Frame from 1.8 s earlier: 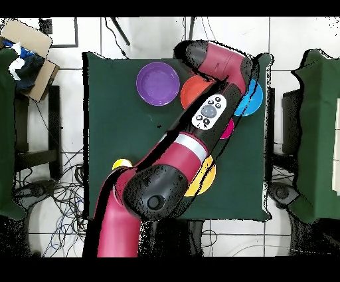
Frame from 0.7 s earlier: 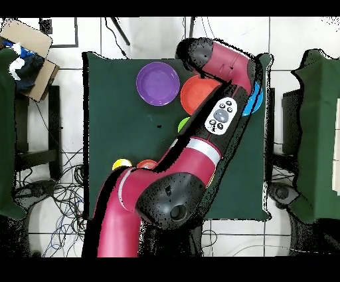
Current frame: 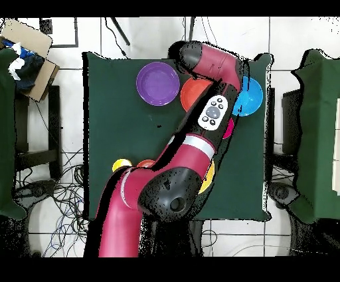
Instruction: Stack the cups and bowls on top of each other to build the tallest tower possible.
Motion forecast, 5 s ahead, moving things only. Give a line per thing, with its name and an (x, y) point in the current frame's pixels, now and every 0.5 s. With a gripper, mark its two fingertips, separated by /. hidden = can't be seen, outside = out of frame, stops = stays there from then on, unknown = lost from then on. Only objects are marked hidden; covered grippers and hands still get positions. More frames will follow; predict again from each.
gripper: (203, 62)/(204, 72) (197, 65)/(199, 75) (196, 65)/(198, 75) (197, 64)/(199, 74) (199, 59)/(201, 70) (202, 57)/(204, 68) (203, 57)/(204, 68) (203, 57)/(204, 68) (203, 57)/(204, 68) (206, 66)/(206, 66) (209, 69)/(209, 69)

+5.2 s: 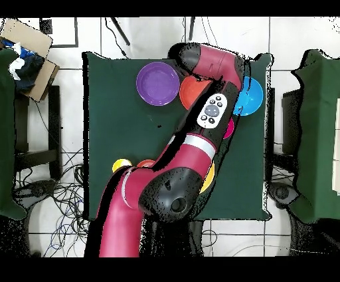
gripper: (209, 69)/(209, 69) (209, 69)/(209, 69) (209, 69)/(209, 69) (209, 69)/(209, 69) (209, 69)/(209, 69) (208, 64)/(210, 74) (208, 64)/(210, 74) (207, 65)/(209, 75) (204, 66)/(206, 76) (198, 62)/(200, 73) (184, 66)/(186, 76)

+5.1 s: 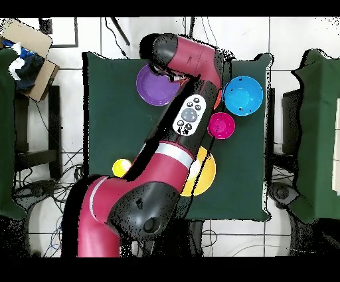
gripper: (180, 66)/(182, 77) (170, 65)/(173, 76) (171, 69)/(173, 80) (177, 79)/(178, 90) (176, 80)/(177, 91) (172, 80)/(173, 91) (166, 80)/(167, 90) (162, 83)/(163, 94) (163, 79)/(165, 89) (166, 79)/(168, 89) (166, 83)/(167, 93)

